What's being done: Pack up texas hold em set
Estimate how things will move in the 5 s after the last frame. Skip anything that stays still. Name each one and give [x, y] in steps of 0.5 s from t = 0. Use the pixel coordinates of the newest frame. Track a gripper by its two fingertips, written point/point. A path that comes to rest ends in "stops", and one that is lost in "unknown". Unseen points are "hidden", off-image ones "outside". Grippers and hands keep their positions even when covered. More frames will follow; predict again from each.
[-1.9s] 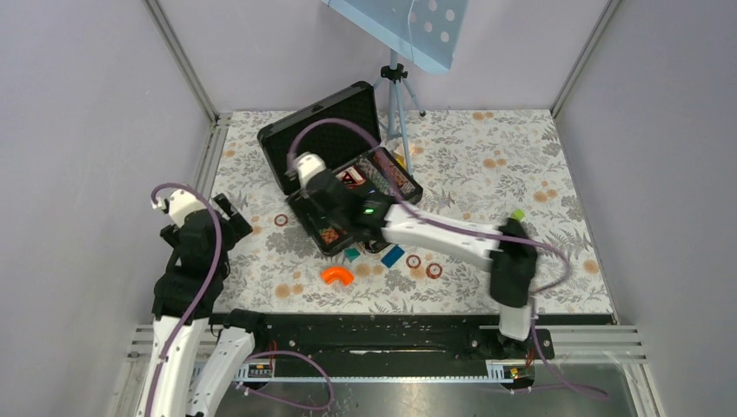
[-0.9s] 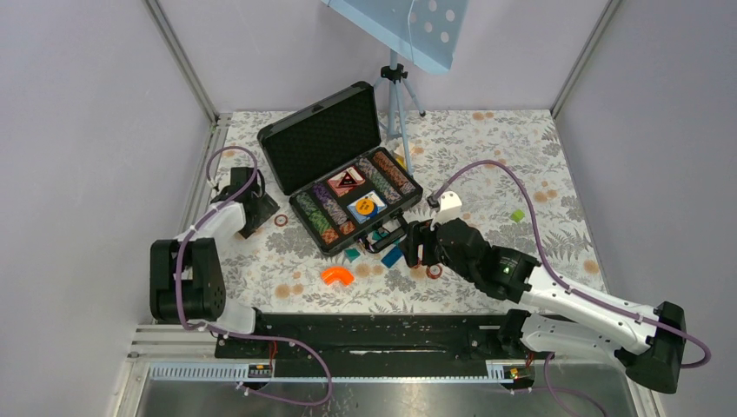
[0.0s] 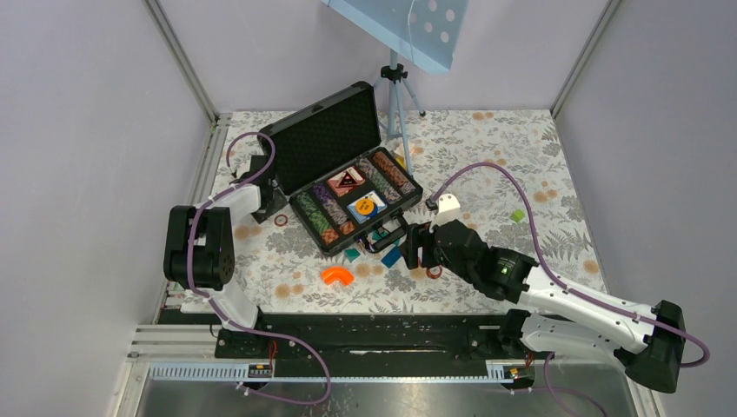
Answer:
red and white poker chip: [281, 220] [282, 221] [284, 223] [287, 233] [291, 243] [295, 254] [302, 262] hidden [305, 266] stops
robot's left gripper: [266, 216]/[278, 207] [274, 215]/[281, 211] [277, 219]/[284, 214] [278, 226]/[285, 222] [280, 238]/[287, 234] [287, 249]/[295, 245] [295, 258]/[304, 254] [298, 269]/[307, 265] [291, 253]/[307, 247] [264, 203]/[291, 196] [231, 219]/[262, 210]
robot's right gripper: [399, 247]/[422, 240] [403, 250]/[426, 242] [408, 252]/[430, 245] [413, 253]/[436, 245] [416, 253]/[439, 247] [418, 254]/[440, 248] [418, 254]/[440, 248] [418, 255]/[440, 249] [413, 259]/[436, 253] [403, 258]/[425, 252] [400, 263]/[424, 257]

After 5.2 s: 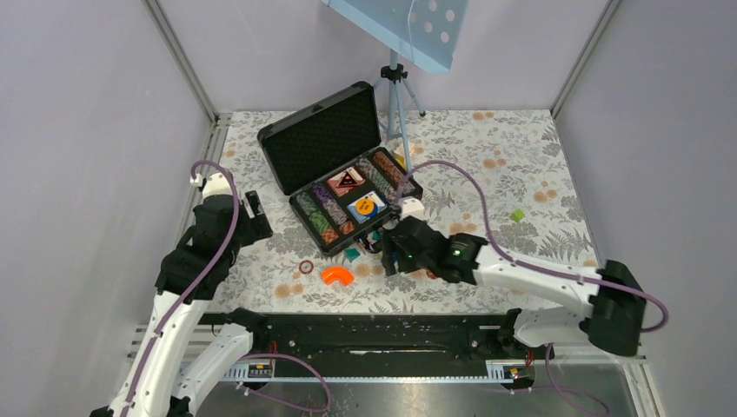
robot's left gripper: [233, 226]/[264, 217] [225, 228]/[255, 217] [218, 229]/[248, 217] stops
robot's right gripper: [382, 261]/[405, 254] [298, 272]/[319, 260] [291, 275]/[310, 261] [298, 275]/[316, 261] [295, 271]/[309, 260] [296, 271]/[310, 260] [300, 270]/[312, 260] [302, 269]/[312, 261] [301, 270]/[311, 262] [299, 268]/[310, 261] [293, 269]/[309, 257]

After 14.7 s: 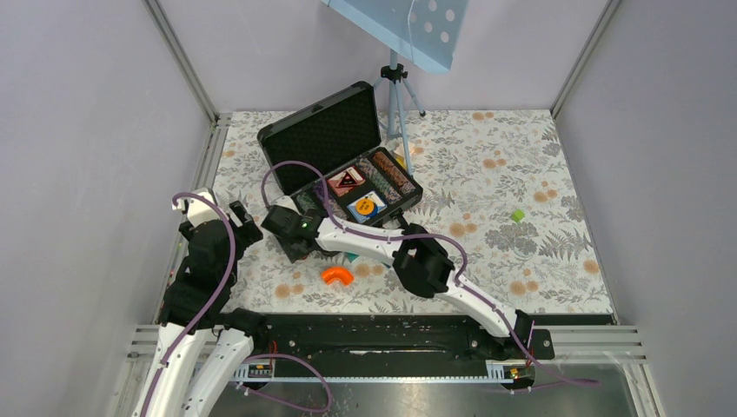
robot's right gripper: [297, 255]/[308, 248] [306, 262]/[316, 256] [297, 266]/[315, 254] [292, 260]/[309, 248] [295, 255]/[307, 246] [298, 254]/[309, 247] [309, 265]/[319, 258] [308, 269]/[322, 260] [298, 267]/[317, 254] [300, 265]/[316, 254] [300, 258]/[311, 250]

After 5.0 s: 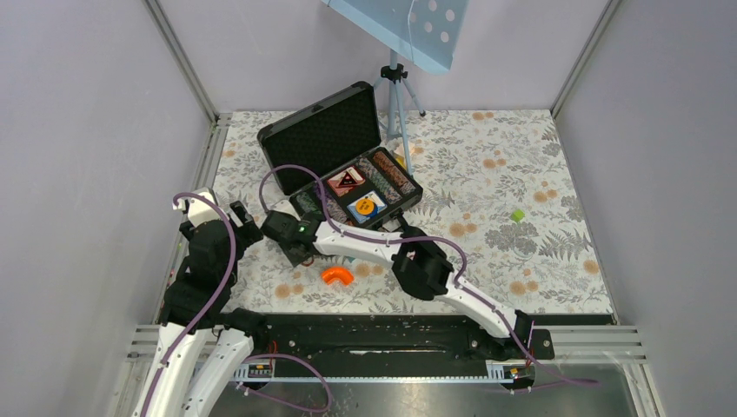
red and white poker chip: [306, 260] hidden hidden hidden hidden hidden [319, 273] hidden hidden hidden hidden
robot's right gripper: [301, 258]/[312, 251] [311, 266]/[321, 259] [308, 276]/[326, 264] [315, 275]/[329, 266] [316, 274]/[327, 267] [314, 275]/[326, 266] [308, 273]/[324, 261] [315, 277]/[329, 267] [316, 276]/[327, 268] [310, 272]/[321, 264] [330, 274]/[342, 266]

